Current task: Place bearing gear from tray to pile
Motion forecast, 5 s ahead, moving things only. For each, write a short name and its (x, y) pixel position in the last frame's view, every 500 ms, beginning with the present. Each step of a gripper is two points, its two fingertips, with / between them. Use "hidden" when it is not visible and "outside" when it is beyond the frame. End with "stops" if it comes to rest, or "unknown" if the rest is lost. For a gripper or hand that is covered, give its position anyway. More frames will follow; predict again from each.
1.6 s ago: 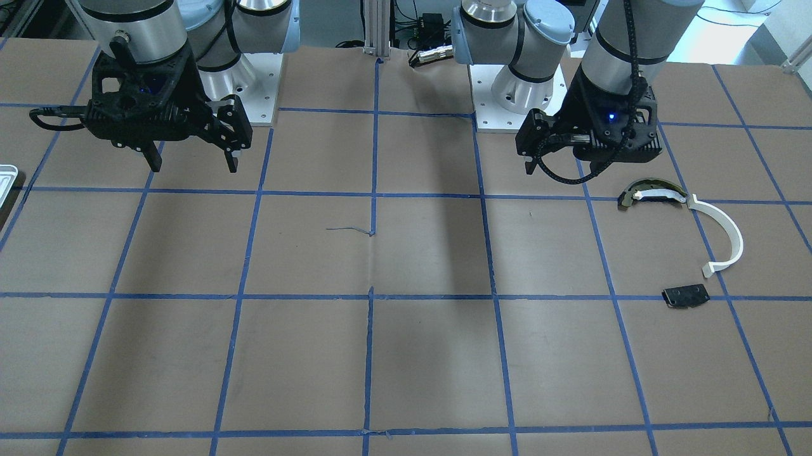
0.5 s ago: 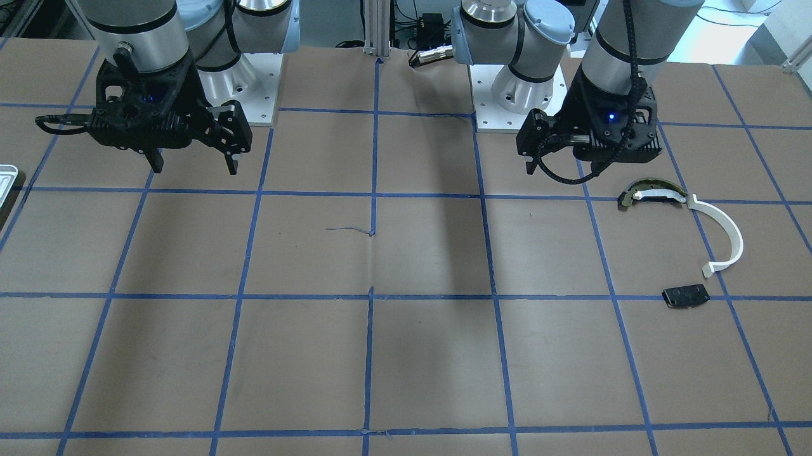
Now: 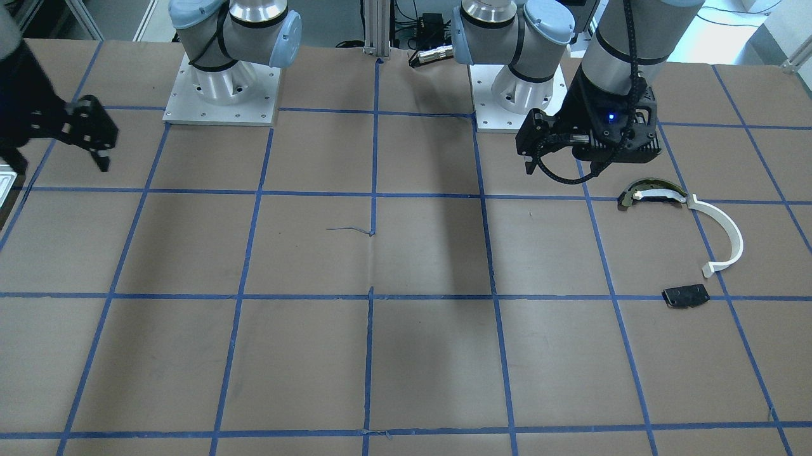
robot's right gripper: (101, 166)/(26, 168) outside outside outside outside outside outside outside outside outside outside

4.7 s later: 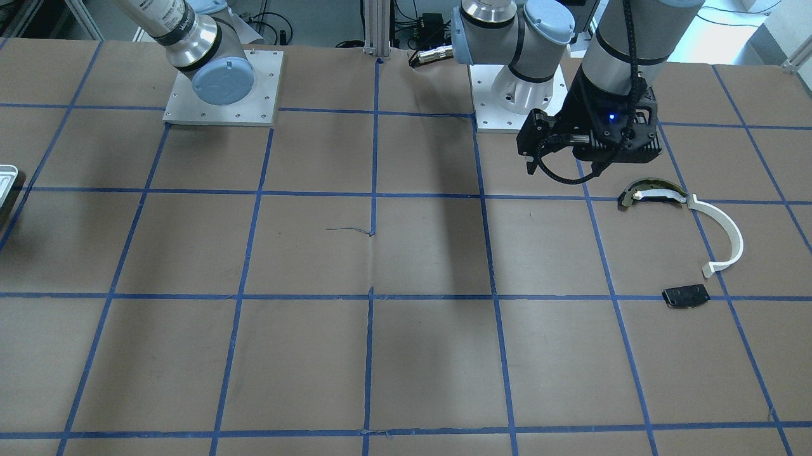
robot's left gripper: (590, 173)/(531, 171) (590, 173)/(531, 171) (589, 173)/(530, 171) (589, 173)/(530, 171) (597, 176)/(538, 175) (584, 190)/(527, 187) (560, 209)/(507, 207) (545, 226)/(494, 224) (483, 246)/(432, 246) (397, 242)/(350, 248) (348, 232)/(304, 242)
robot's right gripper: outside outside (4, 147)/outside (181, 200)/(165, 199) (327, 269)/(314, 267) (367, 282)/(354, 280) (363, 286)/(333, 284) (265, 253)/(210, 255) (76, 203)/(9, 218) outside outside

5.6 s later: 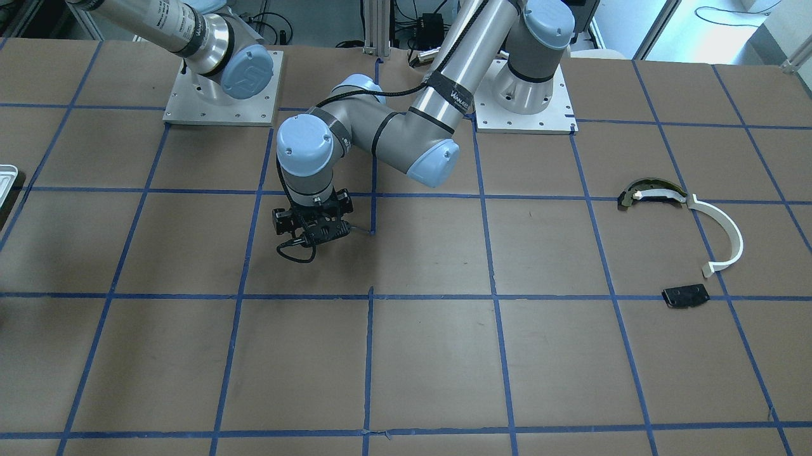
robot's left gripper: (335, 221)/(295, 234) (334, 218)/(294, 230) (326, 222)/(303, 229) (315, 220)/(307, 222) (334, 229)/(328, 230) (436, 264)/(429, 266) (577, 269)/(570, 269) (676, 246)/(669, 246) (700, 234)/(694, 234) (700, 242)/(693, 242) (709, 237)/(681, 237)

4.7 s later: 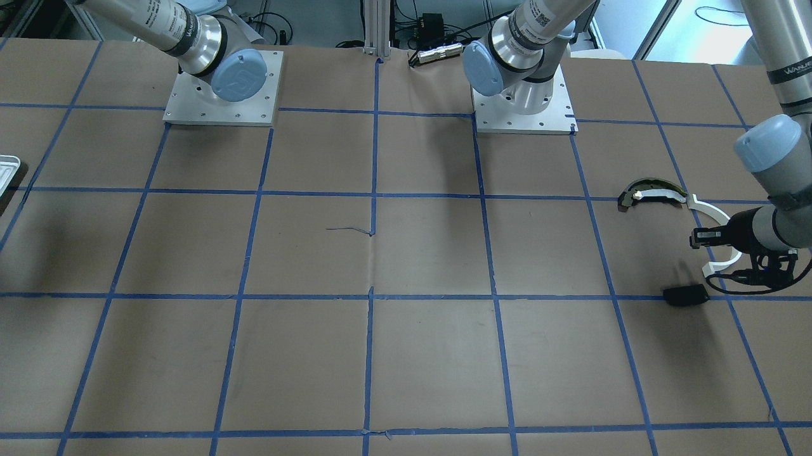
robot's left gripper: (701, 242)/(691, 242) (713, 235)/(678, 234) (709, 242)/(668, 240) (705, 244)/(660, 242) (695, 244)/(649, 241) (691, 244)/(645, 242) (689, 245)/(643, 242) (671, 249)/(624, 247) (656, 242)/(605, 238) (646, 242)/(594, 236) (642, 244)/(590, 239)
robot's right gripper: outside outside outside outside outside outside outside outside outside outside (186, 242)/(173, 238)

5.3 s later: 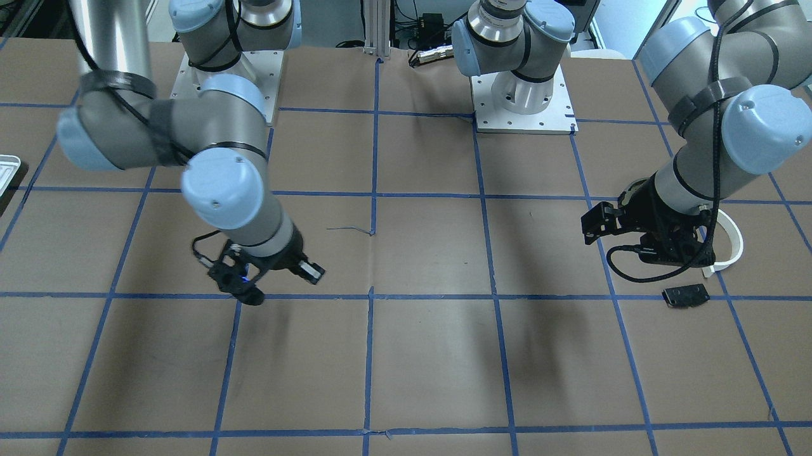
robot's left gripper: (638, 245)/(587, 240) (633, 246)/(583, 242) (621, 251)/(572, 246) (559, 263)/(508, 252) (473, 278)/(424, 263) (430, 296)/(385, 280) (414, 307)/(372, 290) (408, 308)/(371, 293) (396, 305)/(380, 299) (394, 306)/(383, 302) (430, 314)/(419, 310)
robot's right gripper: (301, 270)/(292, 263) (375, 287)/(367, 277) (312, 293)/(276, 273) (207, 242)/(154, 228) (190, 189)/(126, 177) (208, 177)/(140, 167) (236, 187)/(173, 180) (228, 194)/(164, 187) (227, 194)/(163, 186) (230, 195)/(166, 188) (229, 200)/(165, 193)

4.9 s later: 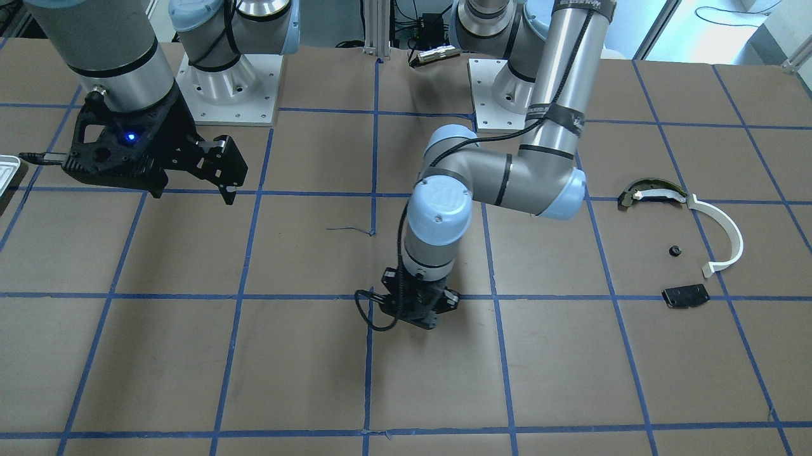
robot's left gripper: (417, 311)/(406, 307) (543, 317)/(531, 314) (634, 292)/(621, 290) (673, 261)/(661, 259) (677, 253)/(666, 252) (675, 255)/(664, 254) (692, 257)/(654, 251) (693, 254)/(652, 248) (687, 250)/(653, 245) (699, 252)/(656, 246) (693, 256)/(643, 255)
robot's right gripper: (229, 198)/(164, 192) (231, 219)/(168, 211) (226, 219)/(162, 212) (227, 223)/(162, 217) (226, 226)/(161, 219) (219, 241)/(159, 231) (222, 179)/(159, 171) (184, 166)/(112, 154) (193, 209)/(123, 202) (199, 184)/(132, 177) (199, 163)/(132, 156)

